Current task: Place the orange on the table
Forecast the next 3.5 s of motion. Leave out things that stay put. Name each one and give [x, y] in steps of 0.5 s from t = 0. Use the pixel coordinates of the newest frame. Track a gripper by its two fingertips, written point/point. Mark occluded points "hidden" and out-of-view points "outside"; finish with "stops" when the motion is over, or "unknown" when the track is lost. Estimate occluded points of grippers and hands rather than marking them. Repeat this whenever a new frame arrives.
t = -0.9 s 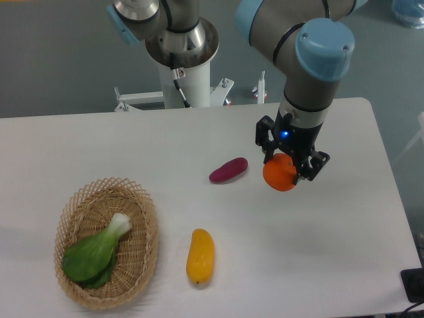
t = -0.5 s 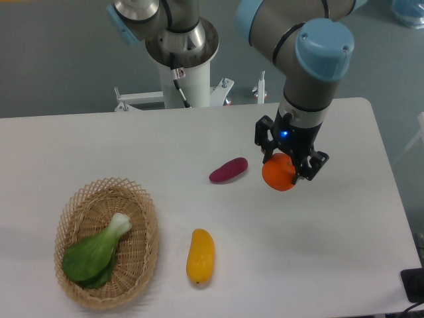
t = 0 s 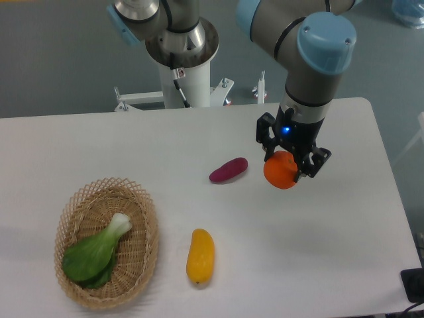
orange: [281, 170] [284, 170] [274, 201] [258, 221] [244, 224] [237, 228] [234, 231] [234, 231]
gripper: [283, 176]/[265, 164] [285, 176]/[267, 164] [286, 193]/[268, 183] [261, 227]/[243, 220] [250, 228]/[233, 221] [253, 231]/[226, 217] [257, 229]/[225, 213] [293, 217]/[255, 202]

